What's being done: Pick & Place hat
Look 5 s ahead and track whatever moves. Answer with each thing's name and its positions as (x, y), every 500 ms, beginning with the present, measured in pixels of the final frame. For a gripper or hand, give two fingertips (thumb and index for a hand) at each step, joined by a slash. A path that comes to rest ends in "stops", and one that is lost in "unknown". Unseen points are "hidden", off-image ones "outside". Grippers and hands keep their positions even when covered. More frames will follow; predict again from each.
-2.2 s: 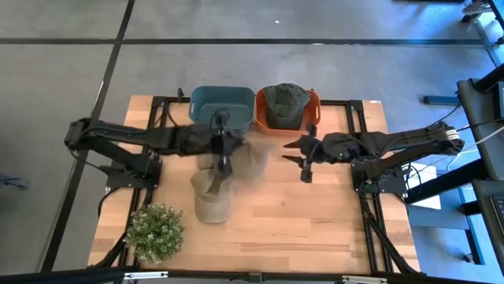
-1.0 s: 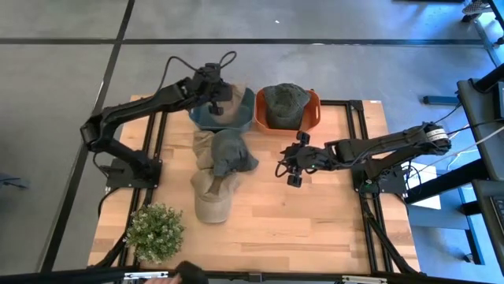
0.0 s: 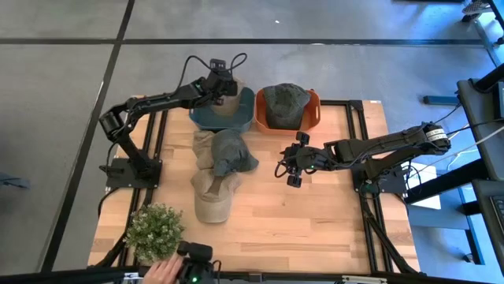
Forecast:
human hand: (184, 277)/(182, 256) (181, 277)/(179, 257) (183, 280)/(180, 262) (189, 282)/(187, 271) outside outside outside outside outside outside outside
robot's left gripper: (222, 73)/(222, 77) (217, 67)/(216, 76) (220, 70)/(219, 79) (227, 80)/(227, 89) (244, 120)/(243, 130) (235, 148)/(233, 157) (235, 152)/(234, 161) (232, 154)/(231, 163) (231, 149)/(230, 158) (230, 151)/(229, 154) (231, 147)/(231, 148)

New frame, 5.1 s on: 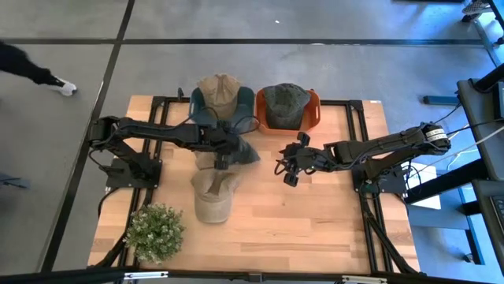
dark grey baseball cap: (235, 148) (243, 134) (260, 133) (259, 132) (259, 132) (258, 128) (259, 129) (259, 131) (269, 148) (286, 164) (304, 177)
robot's left gripper: (234, 145)/(234, 145) (236, 126)/(236, 126) (250, 126)/(250, 126) (249, 126)/(249, 126) (249, 126)/(249, 126) (249, 126)/(249, 126) (249, 126)/(249, 127) (249, 127)/(250, 128) (242, 121)/(246, 128) (237, 127)/(241, 134) (242, 128)/(245, 134)
robot's right gripper: (277, 161)/(279, 153) (267, 163)/(269, 155) (273, 155)/(275, 147) (273, 154)/(275, 146) (257, 158)/(261, 144) (255, 147)/(260, 138) (258, 143)/(260, 139) (259, 142)/(260, 140) (267, 143)/(268, 142) (286, 161)/(286, 159) (318, 169)/(318, 168)

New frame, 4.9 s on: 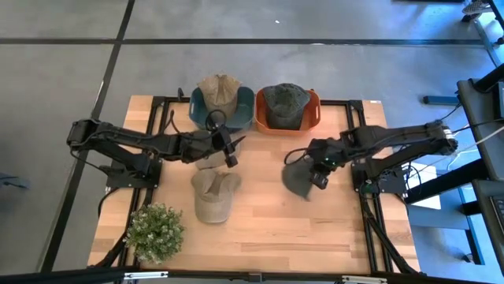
dark grey baseball cap: (301, 176) (319, 179) (314, 176) (307, 155) (299, 134) (292, 118) (285, 109) stops
robot's right gripper: (310, 171)/(311, 170) (321, 182)/(321, 181) (324, 186)/(324, 184) (318, 168)/(319, 166) (310, 152)/(310, 151) (308, 101)/(308, 99) (301, 92)/(301, 90) (291, 99)/(291, 97) (290, 103)/(290, 101) (288, 114)/(289, 112) (286, 114)/(286, 113)

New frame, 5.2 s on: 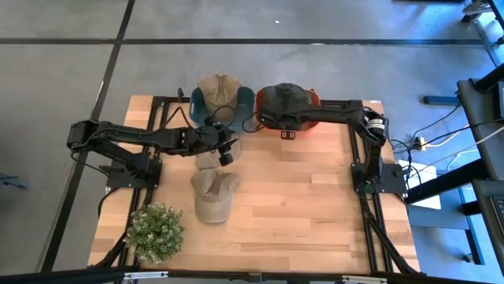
robot's left gripper: (235, 132)/(237, 138) (235, 132)/(237, 138) (235, 132)/(237, 138) (235, 132)/(237, 138) (234, 133)/(236, 139) (230, 136)/(232, 142) (216, 149)/(219, 154) (196, 141)/(200, 142) (188, 147)/(192, 147) stops
robot's right gripper: (290, 114)/(290, 112) (283, 126)/(283, 124) (286, 114)/(286, 112) (286, 115)/(287, 107) (283, 106)/(285, 95) (295, 120)/(300, 109) (292, 144)/(296, 133) stops

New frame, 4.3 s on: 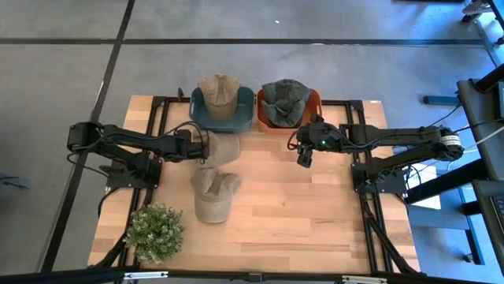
tan baseball cap: (216, 149) (212, 149) (211, 149) (212, 149) (220, 149) (225, 138) (225, 121) (225, 110) (224, 109) (224, 106) (224, 104)
robot's left gripper: (192, 147)/(196, 147) (188, 149)/(192, 149) (187, 149)/(192, 149) (189, 148)/(190, 148) (200, 136)/(201, 137) (219, 122)/(220, 123) (225, 106)/(226, 107) (218, 90)/(218, 92) (223, 92)/(223, 93) (226, 84)/(226, 85) (227, 88)/(226, 89)

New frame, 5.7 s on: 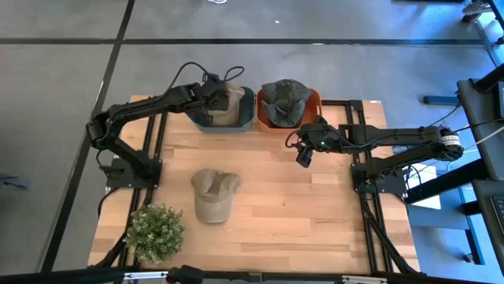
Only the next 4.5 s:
tan baseball cap: (214, 195) (214, 195) (214, 195) (214, 195) (214, 195) (215, 195) (216, 194) (220, 179) (225, 160) (229, 140)
robot's left gripper: (215, 94)/(214, 97) (219, 80)/(219, 87) (221, 111)/(221, 120) (221, 164)/(220, 172) (218, 170)/(217, 177) (219, 170)/(219, 178) (221, 171)/(221, 178) (222, 174)/(222, 175) (225, 165)/(225, 165) (227, 140)/(227, 140)

